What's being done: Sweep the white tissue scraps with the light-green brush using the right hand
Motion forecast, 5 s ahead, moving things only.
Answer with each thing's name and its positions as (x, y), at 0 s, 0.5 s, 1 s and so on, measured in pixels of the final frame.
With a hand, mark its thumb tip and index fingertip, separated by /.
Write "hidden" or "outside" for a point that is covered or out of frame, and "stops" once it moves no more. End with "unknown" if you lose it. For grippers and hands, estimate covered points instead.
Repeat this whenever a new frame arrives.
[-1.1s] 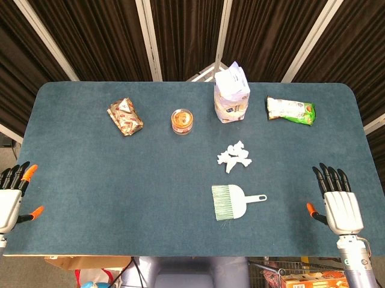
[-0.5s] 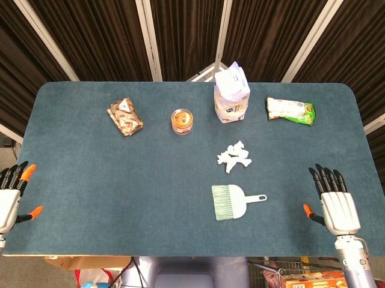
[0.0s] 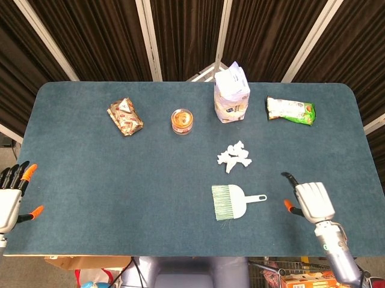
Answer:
light-green hand brush: (233, 202) (233, 202) (233, 202) (233, 202) (233, 202) (234, 194) (228, 183) (223, 173) (254, 155) (279, 142) (268, 145)
white tissue scrap: (238, 150) (238, 150) (238, 150) (238, 150) (238, 150) (238, 150) (238, 150) (238, 150) (245, 146) (250, 137) (251, 133)
white tissue scrap: (233, 161) (233, 161) (233, 161) (233, 161) (233, 161) (233, 161) (233, 161) (233, 161) (243, 158) (250, 153) (251, 151)
right robot hand: (285, 200)/(282, 173) (261, 204)/(257, 185) (251, 205)/(248, 189) (254, 205)/(251, 191) (252, 205)/(251, 193) (253, 198)/(253, 187) (247, 186)/(247, 174) (242, 175)/(239, 162) (273, 160)/(271, 146) (298, 149)/(298, 136) (286, 151)/(285, 137)

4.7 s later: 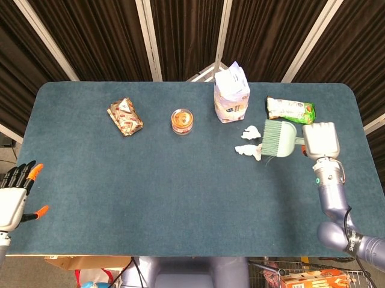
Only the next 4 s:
light-green hand brush: (283, 139) (259, 149) (259, 150) (291, 141) (292, 147) (251, 175) (215, 192) (215, 195) (217, 196)
white tissue scrap: (251, 133) (252, 134) (255, 134) (261, 137) (265, 141) stops
white tissue scrap: (251, 151) (252, 151) (257, 149) (274, 146) (287, 146) stops
right robot hand: (303, 147)/(303, 133) (275, 153)/(273, 140) (273, 154)/(270, 141) (307, 148)/(305, 133) (312, 154)/(311, 139) (273, 179)/(272, 165) (235, 195)/(234, 182) (239, 197)/(228, 169) (270, 196)/(259, 165)

